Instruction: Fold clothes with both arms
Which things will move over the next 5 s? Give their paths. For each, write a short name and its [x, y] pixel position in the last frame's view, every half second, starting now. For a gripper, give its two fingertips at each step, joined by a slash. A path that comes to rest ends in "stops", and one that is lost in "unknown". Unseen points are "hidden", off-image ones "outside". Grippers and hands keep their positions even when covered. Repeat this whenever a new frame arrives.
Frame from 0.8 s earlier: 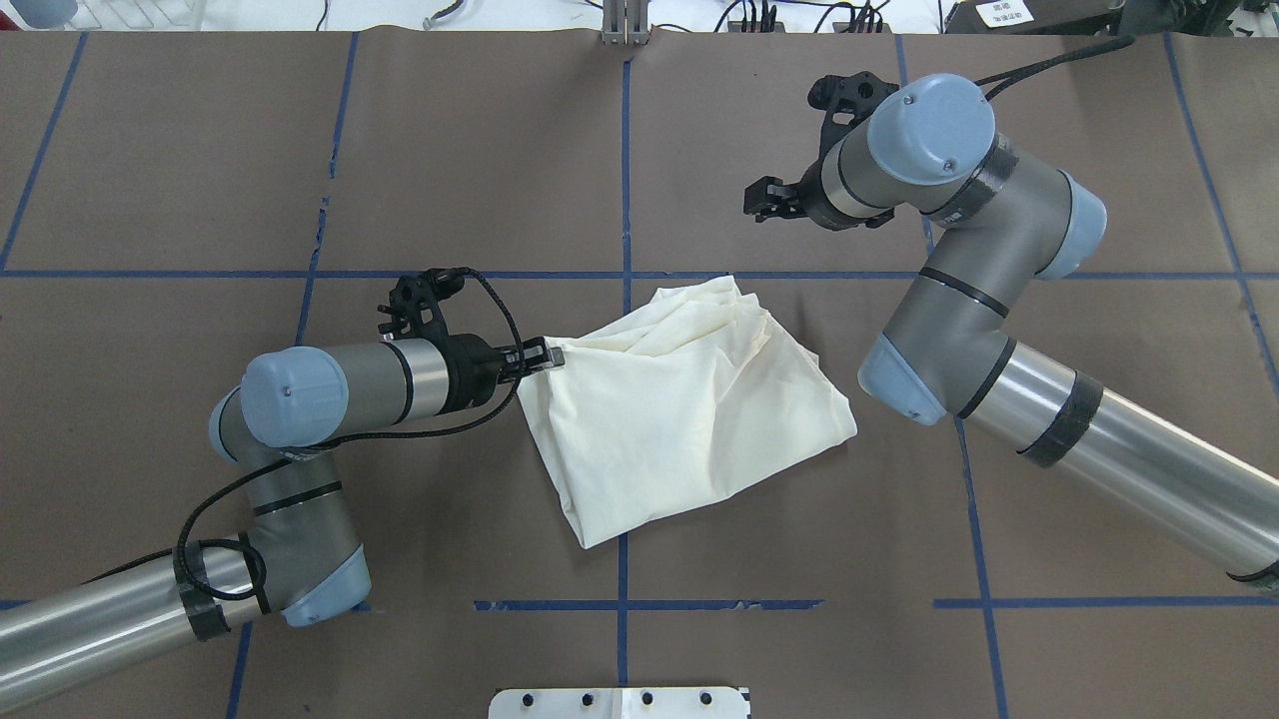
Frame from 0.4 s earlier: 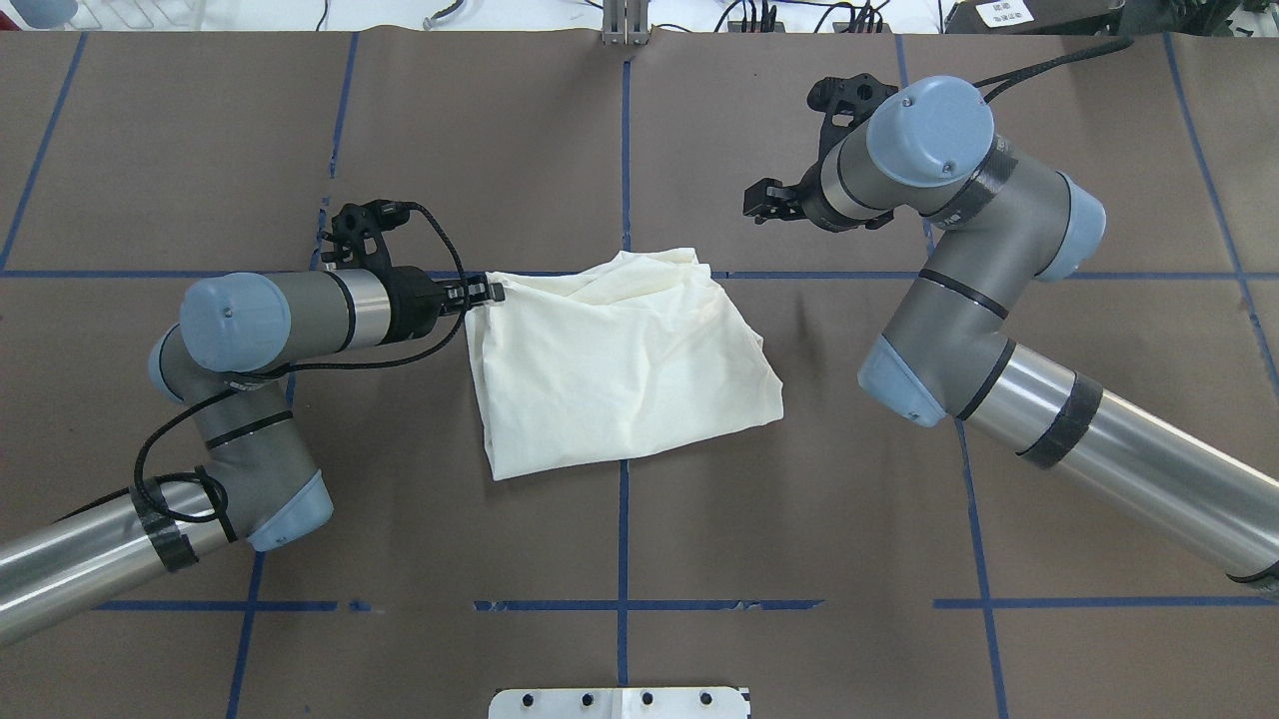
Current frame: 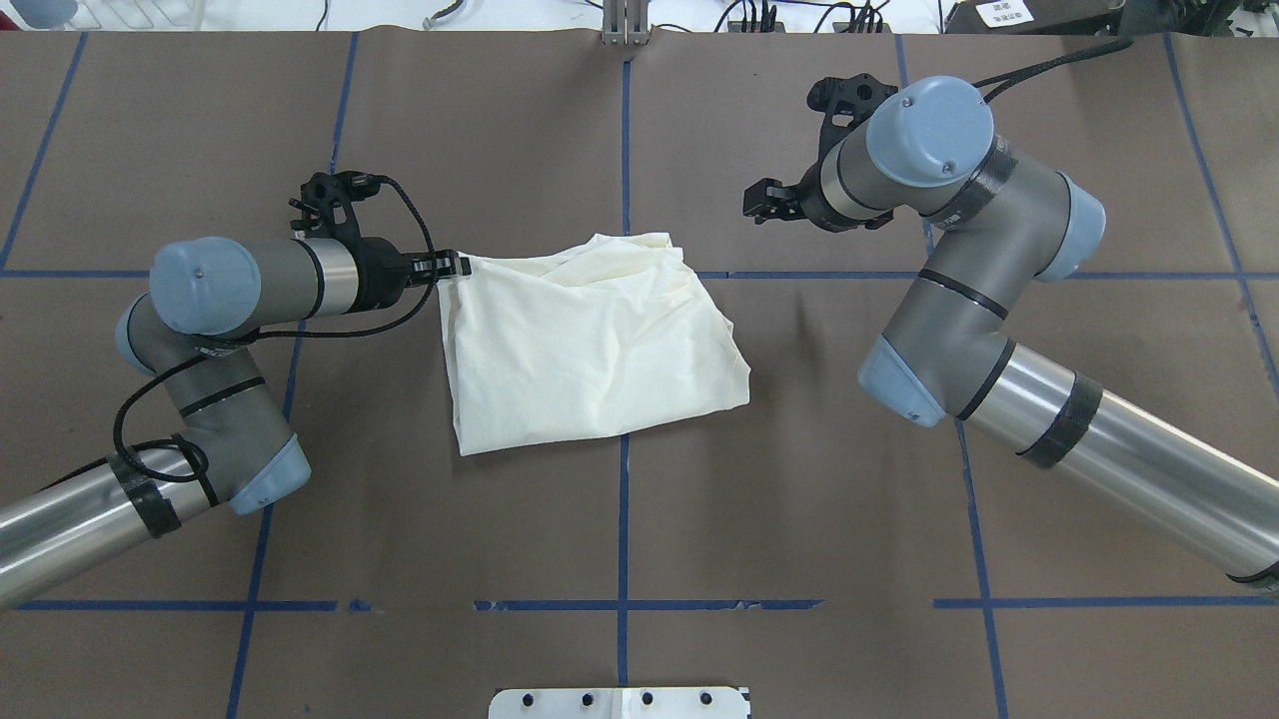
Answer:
robot's left gripper: [462, 267]/[469, 266] [451, 262]/[492, 250] [511, 349]/[562, 325] [515, 402]/[566, 381] [484, 414]/[535, 394] [458, 407]/[510, 394] [375, 344]/[426, 337] [206, 290]/[256, 306] [12, 229]/[71, 264] outside outside
robot's right gripper: [760, 217]/[830, 225] [760, 216]/[830, 224] [759, 217]/[830, 225] [759, 218]/[829, 225] [759, 218]/[829, 226] [759, 219]/[830, 227] [774, 221]/[844, 228] [930, 219]/[1002, 217] [1216, 244]/outside outside outside

